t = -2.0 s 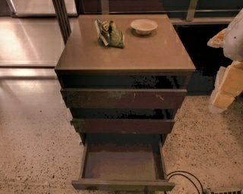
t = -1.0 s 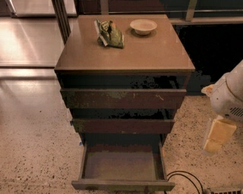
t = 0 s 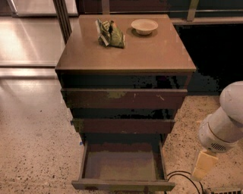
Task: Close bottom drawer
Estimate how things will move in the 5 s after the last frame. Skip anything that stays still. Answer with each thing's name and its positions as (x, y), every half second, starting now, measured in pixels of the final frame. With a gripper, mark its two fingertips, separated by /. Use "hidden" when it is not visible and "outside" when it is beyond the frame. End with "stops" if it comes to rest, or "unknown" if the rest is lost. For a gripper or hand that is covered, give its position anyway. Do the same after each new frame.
robot gripper: (197, 122)/(195, 180) (191, 133)/(187, 186) (184, 140)/(181, 190) (175, 144)/(173, 191) (164, 149)/(163, 192) (162, 151)/(161, 192) (154, 156)/(153, 192) (149, 164)/(147, 192) (147, 166)/(145, 192) (144, 171)/(143, 192) (139, 179)/(139, 192)

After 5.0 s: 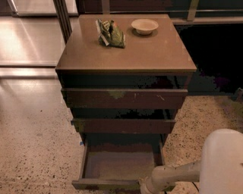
grey drawer: (123, 163) (123, 165) (123, 166) (123, 168) stops
robot gripper: (139, 179)/(139, 192) (137, 181)/(138, 192) (136, 182)/(137, 192) (138, 187)/(140, 192) (138, 189)/(140, 192) (138, 189)/(140, 192) (140, 188)/(143, 192) (139, 188)/(141, 192) (139, 188)/(140, 192) (138, 190)/(140, 192) (137, 192)/(139, 192)

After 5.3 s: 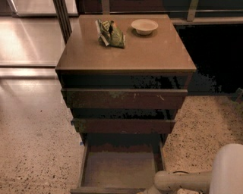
grey drawer: (123, 168) (123, 164) (123, 160) (123, 158) (123, 152) (123, 152) (123, 152) (123, 147) (123, 145) (123, 143) (123, 137)
robot gripper: (136, 192)/(139, 192) (135, 188)/(138, 192) (134, 183)/(137, 192) (133, 179)/(137, 192) (133, 171)/(137, 192) (131, 173)/(136, 192) (128, 172)/(134, 192) (131, 166)/(135, 192) (131, 164)/(135, 192) (131, 160)/(135, 190) (131, 152)/(134, 180)

